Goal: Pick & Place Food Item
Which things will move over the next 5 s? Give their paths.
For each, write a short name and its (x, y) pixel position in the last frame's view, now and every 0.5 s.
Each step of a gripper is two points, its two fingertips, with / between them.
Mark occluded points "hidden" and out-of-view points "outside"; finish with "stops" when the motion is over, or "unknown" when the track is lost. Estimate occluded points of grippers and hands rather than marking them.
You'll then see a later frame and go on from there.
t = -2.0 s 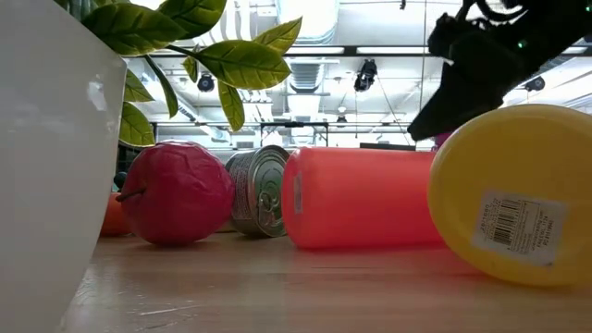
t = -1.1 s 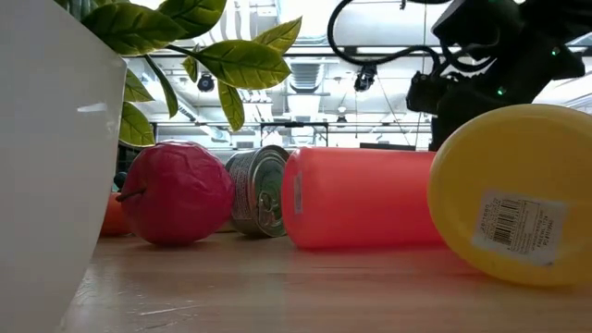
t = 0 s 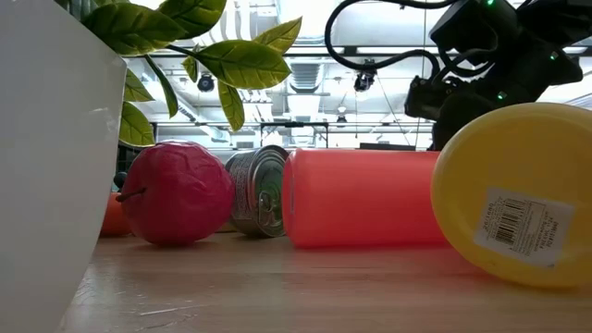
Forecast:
green plastic bottle: hidden hidden hidden hidden (470, 116) (487, 116) (490, 88) (570, 91) hidden hidden hidden
robot's right gripper: (413, 200)/(412, 204) (412, 201)/(411, 203) (412, 192)/(412, 195) (450, 128)/(452, 134) (515, 72)/(514, 84) (525, 65)/(532, 83) (523, 29)/(545, 48) outside outside outside outside

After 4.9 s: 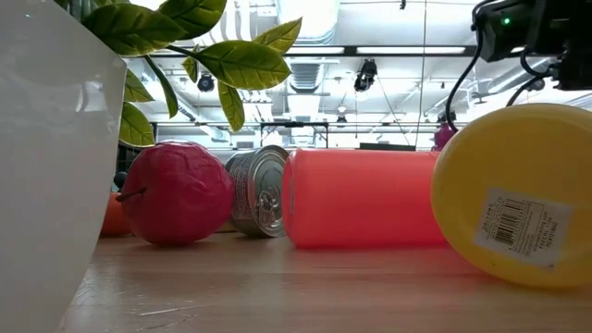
robot's right gripper: outside outside outside outside (579, 13)/outside (565, 13)/outside (556, 11)/(567, 42) outside outside outside outside

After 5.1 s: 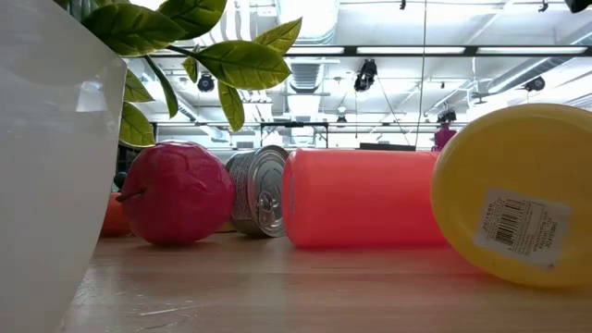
green plastic bottle: hidden hidden hidden hidden hidden hidden hidden (570, 85) (528, 59) (487, 34) (459, 22)
robot's right gripper: outside outside outside outside outside outside outside (583, 17)/outside outside/(502, 17) outside outside

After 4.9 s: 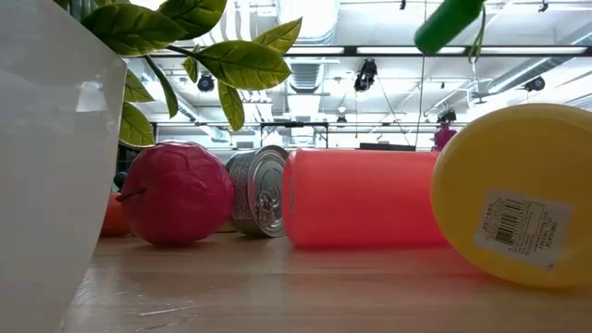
green plastic bottle: (453, 13) (480, 57) (495, 85) (489, 96) (484, 103) (481, 108) (476, 116) (476, 125) (476, 135) (473, 143) (467, 151)
purple plastic bottle: (445, 155) (445, 155) (445, 155) (445, 155) (445, 155) (443, 155) (440, 156) (438, 156) (436, 156) (437, 156) (427, 155)
robot's right gripper: outside (484, 34)/(506, 31) (494, 59)/(517, 56) (481, 69)/(502, 67) (477, 73)/(498, 72) (471, 84)/(494, 83) (464, 87)/(487, 86) (471, 100)/(495, 97) (463, 113)/(486, 112) (461, 121)/(484, 119) (455, 130)/(478, 128)

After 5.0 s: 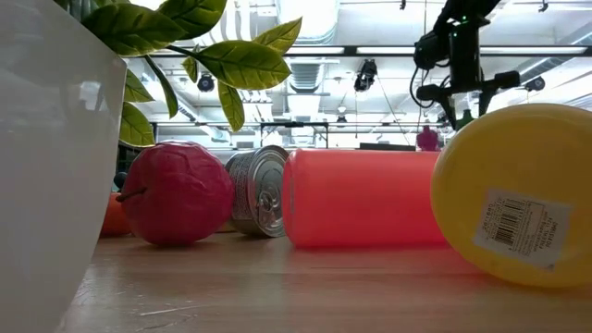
robot's right gripper: (455, 130)/(478, 128) (448, 137)/(469, 136) (445, 141)/(466, 140) (446, 141)/(467, 139) (446, 142)/(478, 139) (443, 131)/(477, 130) (438, 89)/(471, 95) (420, 63)/(452, 74) (384, 81)/(410, 92) (348, 78)/(368, 89) (344, 55)/(360, 69)

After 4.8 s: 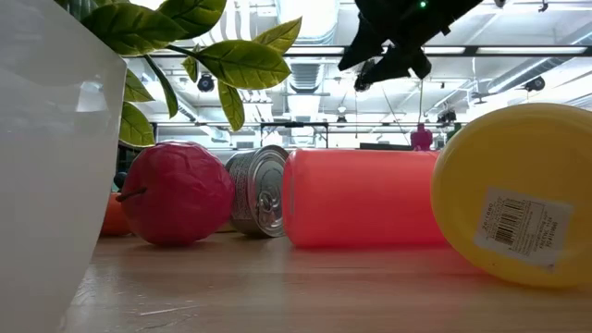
yellow plastic bottle: (534, 195) (534, 195) (534, 195) (534, 195) (534, 195) (549, 194) (553, 194) (550, 194) (546, 194) stops
robot's right gripper: (341, 67)/(360, 81) (368, 46)/(376, 62) (414, 50)/(405, 65) (438, 85)/(421, 103) (466, 135)/(437, 152) (480, 169)/(441, 184) (501, 200)/(456, 211) (495, 205)/(452, 212) (488, 206)/(456, 211) stops

